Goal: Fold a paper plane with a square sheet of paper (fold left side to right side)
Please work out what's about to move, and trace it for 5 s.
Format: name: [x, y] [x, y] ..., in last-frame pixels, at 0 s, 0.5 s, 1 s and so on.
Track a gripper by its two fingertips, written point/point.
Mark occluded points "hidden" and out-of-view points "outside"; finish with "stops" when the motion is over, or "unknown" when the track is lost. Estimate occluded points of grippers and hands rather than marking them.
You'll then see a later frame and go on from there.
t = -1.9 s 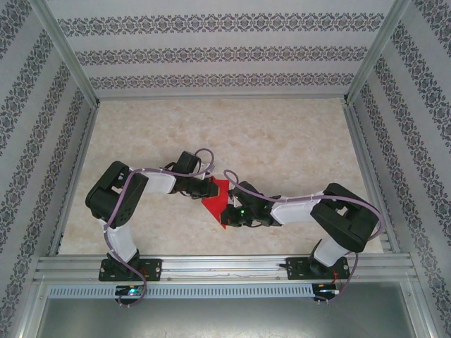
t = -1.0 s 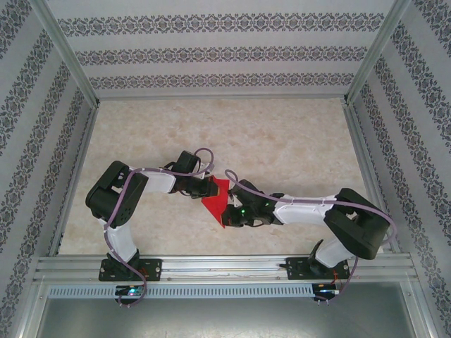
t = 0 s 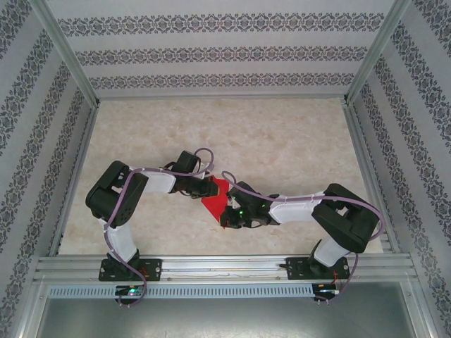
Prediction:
red folded paper: [217, 199] [217, 199] [216, 198] [216, 198] [216, 198] [216, 198] [216, 198] [215, 197] [214, 196] [215, 195] [223, 166]
robot's left gripper: [218, 194]/[218, 194] [218, 194]/[218, 194] [217, 193]/[217, 193] [217, 193]/[217, 193] [217, 193]/[217, 193] [217, 192]/[217, 192] [217, 193]/[217, 193] [216, 178]/[220, 178] [193, 174]/[202, 174] [185, 169]/[194, 169] [174, 151]/[184, 151]
robot's right gripper: [221, 224]/[221, 224] [224, 228]/[224, 228] [222, 225]/[222, 225] [213, 214]/[213, 214] [217, 216]/[217, 216] [217, 218]/[217, 218] [224, 225]/[224, 225] [230, 211]/[236, 212] [218, 205]/[228, 204] [219, 205]/[222, 205] [226, 178]/[226, 178]

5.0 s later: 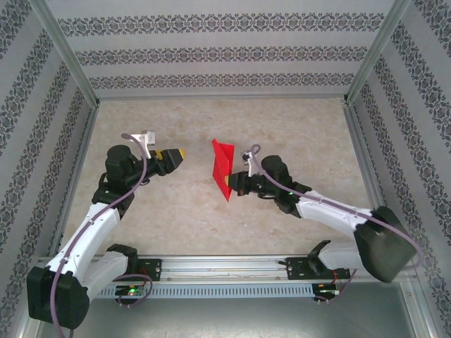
red folded paper: [223, 165] [220, 146] [211, 151] [211, 150] [212, 149] [213, 149] [217, 151] [218, 151] [220, 153] [227, 161] [234, 178]
robot's left gripper: [174, 151]/[184, 151] [195, 138]/[195, 140] [206, 147]/[208, 150] [210, 149]/[212, 151] [210, 149]/[210, 149] [209, 147]/[209, 147] [213, 149]/[213, 149] [215, 148]/[215, 148] [214, 149]/[216, 151] [180, 148]/[192, 152] [140, 158]/[160, 158]
robot's right gripper: [226, 179]/[226, 179] [231, 163]/[231, 163] [221, 168]/[221, 168] [218, 169]/[218, 169] [218, 168]/[218, 168] [237, 165]/[241, 161] [222, 174]/[228, 170] [222, 168]/[225, 165] [227, 166]/[227, 166] [232, 172]/[232, 172] [241, 180]/[241, 179]

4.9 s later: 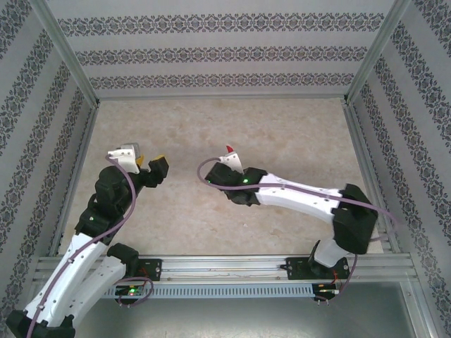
red folded paper: [233, 177] [235, 181] [237, 185] [238, 187] [238, 187] [238, 187] [230, 186] [220, 185] [216, 182] [217, 184] [216, 187]
robot's left gripper: [143, 156]/[163, 156] [134, 159]/[155, 158] [142, 161]/[163, 160] [176, 168]/[190, 167] [207, 179]/[217, 177] [223, 179]/[231, 176] [230, 177]/[232, 177] [214, 174]/[214, 174] [207, 173]/[207, 173] [209, 175]/[209, 175] [207, 177]/[207, 177]
robot's right gripper: [239, 178]/[239, 178] [240, 191]/[241, 190] [230, 193]/[241, 188] [248, 188]/[265, 188] [263, 185]/[282, 193] [269, 188]/[284, 198] [266, 190]/[282, 200] [252, 190]/[268, 195] [227, 183]/[238, 183] [220, 180]/[227, 179] [222, 173]/[225, 173]

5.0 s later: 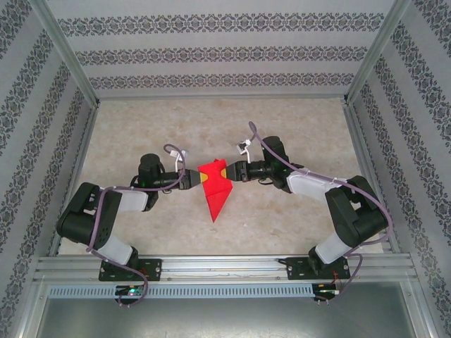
red folded paper: [216, 187] [214, 189] [213, 192] [215, 193] [216, 194] [215, 194] [215, 194] [217, 195] [222, 196] [226, 197] [229, 197]
robot's left gripper: [207, 177]/[207, 177] [206, 182]/[206, 182] [198, 181]/[203, 181] [201, 195]/[208, 199] [213, 210]/[220, 217] [214, 208]/[221, 217] [211, 207]/[217, 215] [211, 208]/[214, 211] [213, 210]/[213, 210] [219, 209]/[219, 209] [226, 209]/[226, 209]
robot's right gripper: [222, 173]/[225, 173] [221, 171]/[223, 171] [225, 174]/[225, 174] [229, 179]/[229, 179] [229, 178]/[229, 178] [230, 178]/[230, 178] [230, 179]/[230, 179] [230, 180]/[230, 180] [239, 181]/[241, 182] [263, 181]/[269, 184] [259, 191]/[266, 194]

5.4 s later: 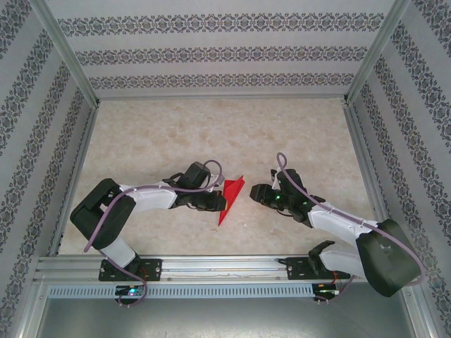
robot's right gripper: [251, 192]/[258, 195] [242, 194]/[249, 197] [234, 192]/[240, 194] [232, 191]/[238, 194] stops

